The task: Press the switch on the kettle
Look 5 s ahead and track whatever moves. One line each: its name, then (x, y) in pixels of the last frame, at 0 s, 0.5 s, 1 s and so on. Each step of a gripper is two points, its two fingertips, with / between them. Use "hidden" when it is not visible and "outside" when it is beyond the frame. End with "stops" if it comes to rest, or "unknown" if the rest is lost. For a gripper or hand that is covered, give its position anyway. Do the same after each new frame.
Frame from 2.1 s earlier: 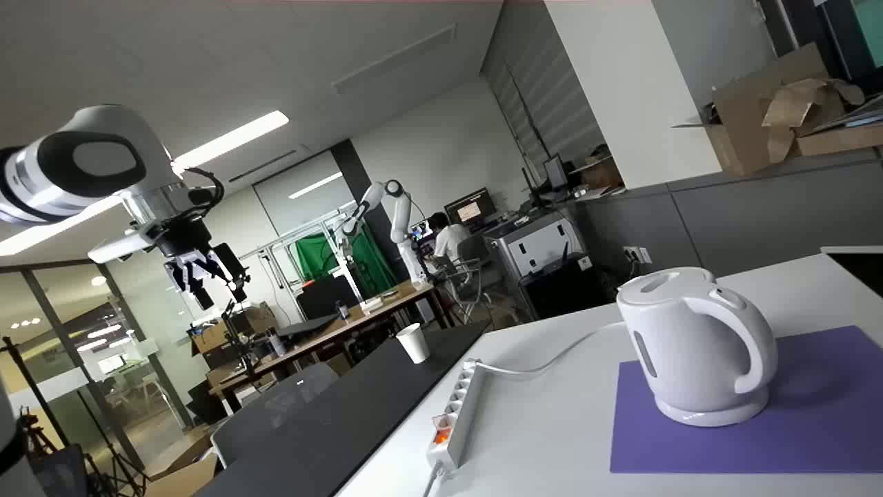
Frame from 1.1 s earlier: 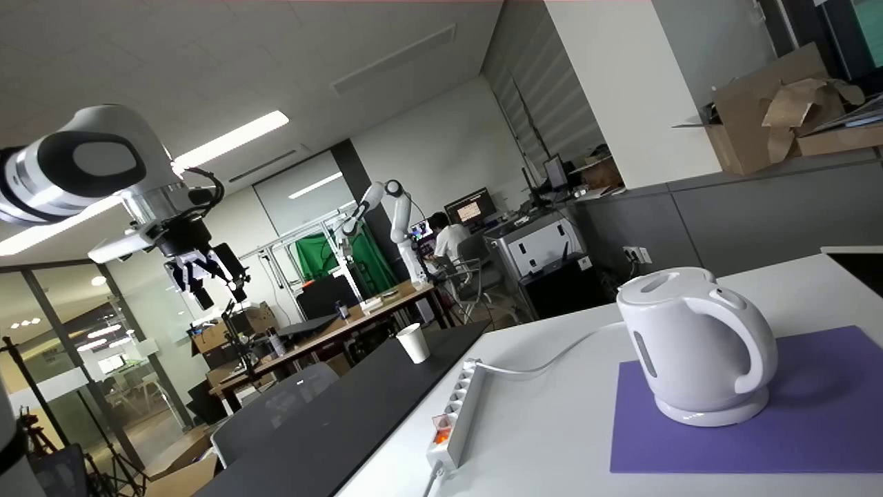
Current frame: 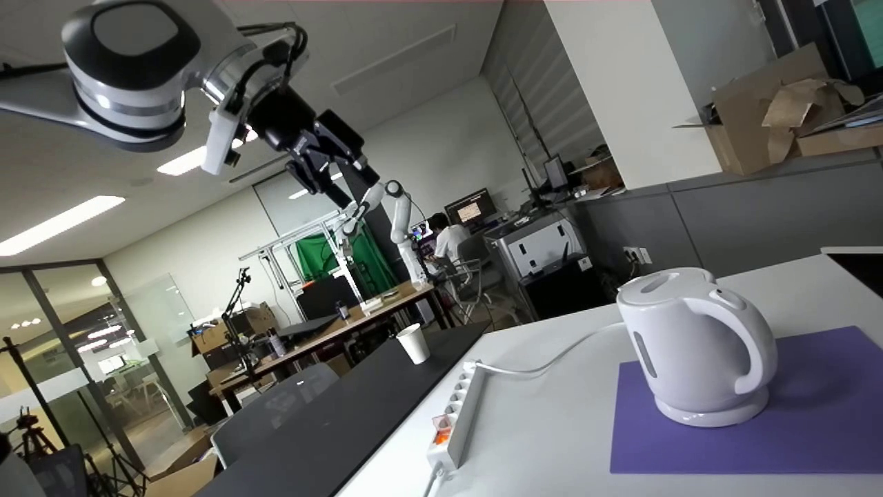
gripper: (375, 180)/(349, 202) (387, 171)/(361, 193) (387, 171)/(361, 193) (407, 158)/(379, 181) (505, 109)/(472, 138) (588, 56)/(550, 93) (622, 33)/(582, 75) (621, 34)/(581, 76) (621, 34)/(581, 76) (637, 47)/(596, 85) (690, 75)/(663, 94)

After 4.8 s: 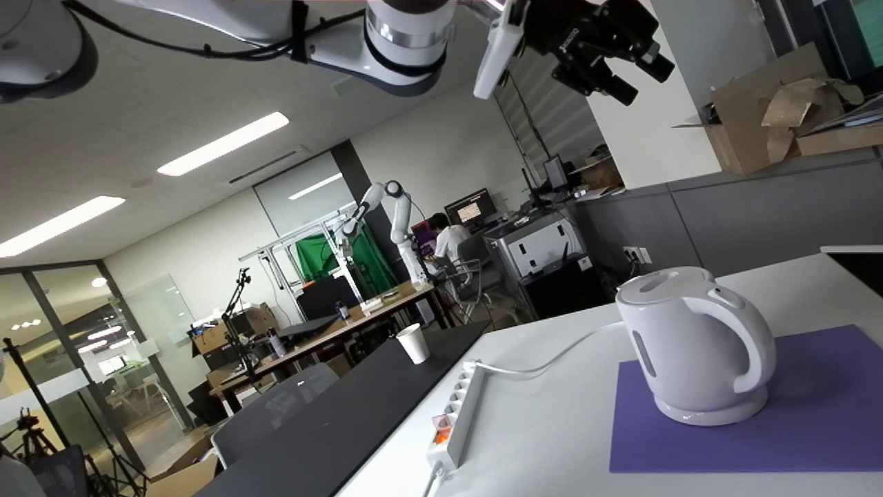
gripper: (667, 70)/(633, 96) (712, 96)/(701, 103) (726, 105)/(725, 105) (723, 119)/(722, 119) (719, 131)/(718, 131) (719, 131)/(718, 132) (717, 176)/(717, 176) (725, 231)/(725, 231) (721, 257)/(721, 257) (724, 273)/(724, 273) (726, 283)/(725, 283)

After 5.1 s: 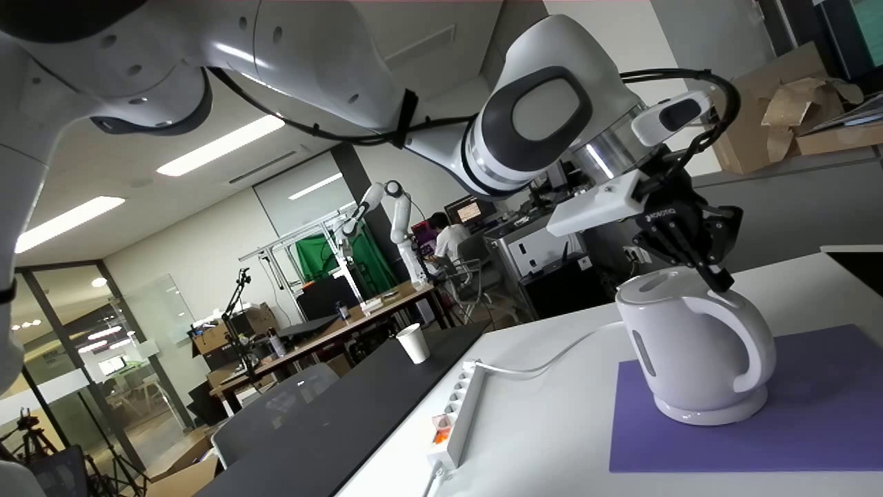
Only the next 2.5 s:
gripper: (726, 285)/(725, 285) (727, 283)/(726, 283) (717, 283)/(716, 283) (719, 250)/(718, 250) (735, 197)/(718, 201) (743, 183)/(692, 205)

